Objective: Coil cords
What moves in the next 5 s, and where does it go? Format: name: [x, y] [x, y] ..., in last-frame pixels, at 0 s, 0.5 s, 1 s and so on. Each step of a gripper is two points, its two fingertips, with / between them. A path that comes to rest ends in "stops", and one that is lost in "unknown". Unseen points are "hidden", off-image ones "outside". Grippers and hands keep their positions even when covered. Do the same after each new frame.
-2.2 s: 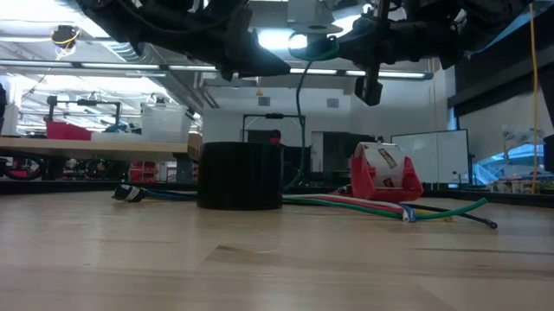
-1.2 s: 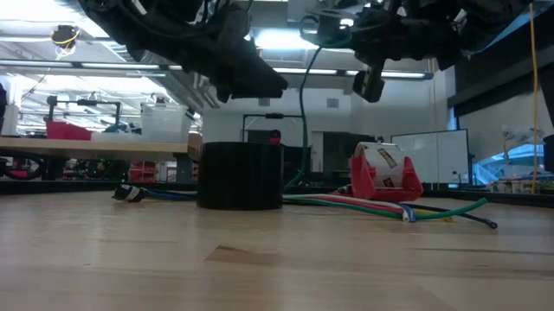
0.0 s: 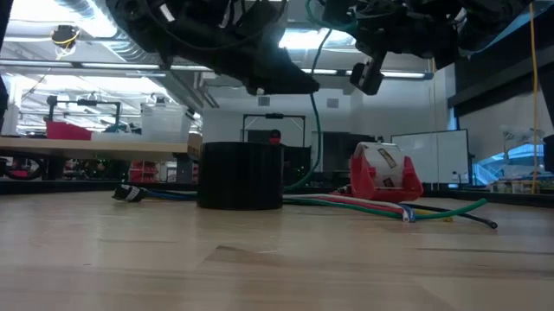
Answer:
black spool: [338, 13] [331, 28] [318, 73] [316, 82] [318, 83] [316, 91] [313, 97] [311, 78] [309, 66] [306, 53] [306, 44]
green cord: [313, 98] [307, 101] [296, 103] [275, 103] [252, 104] [255, 101] [269, 95] [251, 90] [217, 95] [198, 93] [183, 96]
robot's left gripper: [314, 90]/[317, 88] [305, 72]/[305, 72] [290, 54]/[290, 54] [276, 71]/[276, 71] [217, 92]/[217, 92] [257, 24]/[257, 24] outside [242, 6]/[242, 6] [185, 71]/[185, 71] [154, 86]/[154, 86] [137, 89]/[137, 89]
robot's right gripper: [337, 25]/[337, 25] [333, 43]/[333, 43] [324, 85]/[324, 85] [316, 66]/[316, 66] [325, 82]/[325, 82] [326, 107]/[326, 108] [323, 90]/[323, 91] [324, 79]/[324, 79] [322, 69]/[322, 69] [316, 55]/[316, 56] [316, 50]/[316, 51]

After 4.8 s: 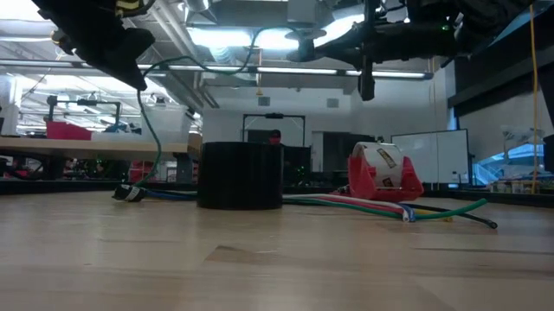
black spool: [305, 46] [307, 41] [309, 36] [310, 33] [308, 41] [309, 55] [312, 56] [312, 59] [312, 62] stops
green cord: [187, 92] [177, 100] [168, 107] [200, 131] [209, 136] [212, 136] stops
robot's left gripper: [145, 87]/[145, 87] [111, 123]/[111, 123] [99, 143]/[99, 143] [83, 166]/[94, 168] [126, 141]/[138, 138] [150, 84]/[160, 75] [195, 23]/[200, 11] [223, 26]/[227, 14] [234, 32]/[238, 21] [240, 27]/[244, 16] [240, 31]/[244, 22]
robot's right gripper: [316, 52]/[316, 52] [317, 49]/[317, 49] [320, 42]/[320, 42] [320, 41]/[320, 42] [318, 49]/[318, 50] [318, 61]/[318, 61] [319, 58]/[319, 58] [320, 60]/[320, 61] [320, 63]/[320, 64] stops

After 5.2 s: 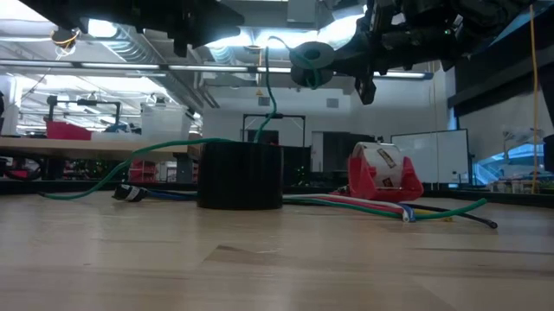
black spool: [312, 65] [312, 62] [312, 65] [310, 67] [307, 58] [306, 61] [317, 82] [313, 73] stops
robot's left gripper: [240, 31]/[244, 22] [259, 31]/[262, 20] [295, 54]/[299, 45] [290, 43]/[293, 33] [289, 51]/[292, 41] [286, 56]/[290, 49] [282, 59]/[287, 53] [284, 64]/[288, 57] [281, 72]/[285, 66] [256, 98]/[259, 95] [275, 81]/[279, 78]

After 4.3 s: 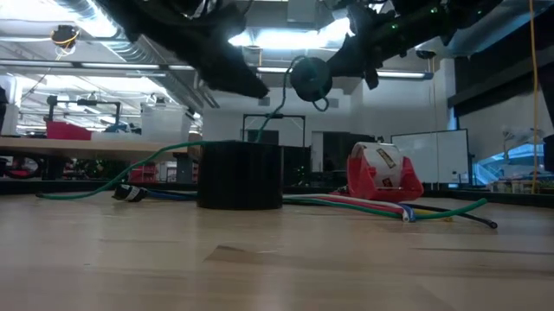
black spool: [311, 79] [310, 76] [310, 74] [309, 72] [309, 72] [309, 72] [309, 75] [310, 74] [315, 85] [309, 111] [307, 126]
green cord: [218, 140] [219, 140] [219, 139] [220, 139] [220, 139] [219, 138] [217, 138] [211, 140] [218, 142] [236, 145] [243, 147]
robot's left gripper: [263, 97]/[266, 94] [269, 81]/[272, 77] [278, 79]/[283, 76] [286, 62]/[289, 59] [288, 54]/[292, 51] [289, 66]/[293, 65] [286, 73]/[287, 73] [258, 97]/[258, 97] [251, 89]/[251, 89] [262, 75]/[262, 75] [239, 100]/[239, 100]
robot's right gripper: [319, 74]/[320, 75] [318, 72]/[318, 72] [317, 70]/[317, 70] [317, 70]/[317, 70] [317, 69]/[317, 69] [317, 68]/[317, 69] [317, 70]/[317, 70] [317, 69]/[317, 69] [327, 84]/[327, 84] [317, 115]/[318, 115] [317, 120]/[317, 120]

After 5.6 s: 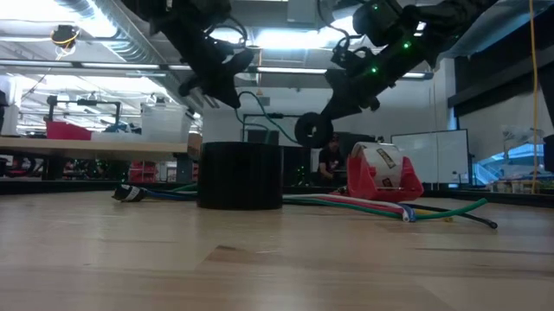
black spool: [313, 130] [304, 114] [312, 134] [304, 132] [296, 130] [284, 114] [272, 96] [278, 104] [278, 102] [275, 97] [268, 79]
green cord: [246, 149] [257, 144] [261, 143] [270, 137] [279, 132] [286, 128] [291, 125] [283, 128] [276, 131] [284, 135] [285, 130]
robot's left gripper: [238, 107]/[238, 107] [258, 87]/[258, 87] [253, 84]/[253, 84] [270, 75]/[270, 75] [278, 58]/[278, 58] [289, 48]/[289, 48] [280, 62]/[280, 62] [268, 78]/[269, 77] [242, 107]/[249, 103] [257, 113]/[264, 109] [264, 114]/[270, 108]
robot's right gripper: [320, 120]/[320, 120] [309, 102]/[309, 102] [316, 121]/[316, 121] [323, 118]/[323, 118] [313, 122]/[313, 122] [292, 106]/[292, 106] [279, 89]/[279, 89] [290, 103]/[290, 103] [290, 101]/[291, 101] [289, 99]/[289, 99] [278, 75]/[278, 75]

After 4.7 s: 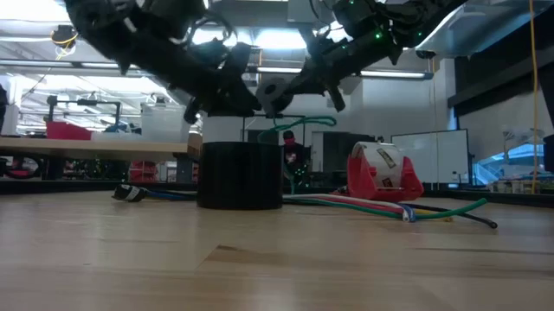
black spool: [274, 95] [264, 69] [259, 57] [258, 54] [256, 36] [256, 38] [265, 57] [282, 84] [299, 111] [295, 109] [290, 107]
green cord: [287, 136] [283, 126] [276, 128] [273, 126] [264, 124] [260, 124] [262, 127] [260, 130] [258, 134] [264, 134] [270, 135]
robot's left gripper: [254, 115]/[260, 111] [269, 112]/[275, 106] [269, 114]/[274, 108] [268, 108]/[274, 103] [265, 107]/[271, 101] [267, 101]/[268, 100] [257, 119]/[257, 119] [252, 111]/[252, 111] [265, 102]/[266, 102] [274, 90]/[274, 89] [273, 93]/[274, 93]
robot's right gripper: [284, 90]/[284, 91] [276, 68]/[276, 68] [274, 57]/[275, 58] [273, 53]/[273, 54] [268, 35]/[268, 36] [269, 38]/[269, 39] [279, 54]/[279, 54] [302, 86]/[302, 86] [311, 111]/[311, 111] [316, 117]/[316, 117] [306, 108]/[306, 108]

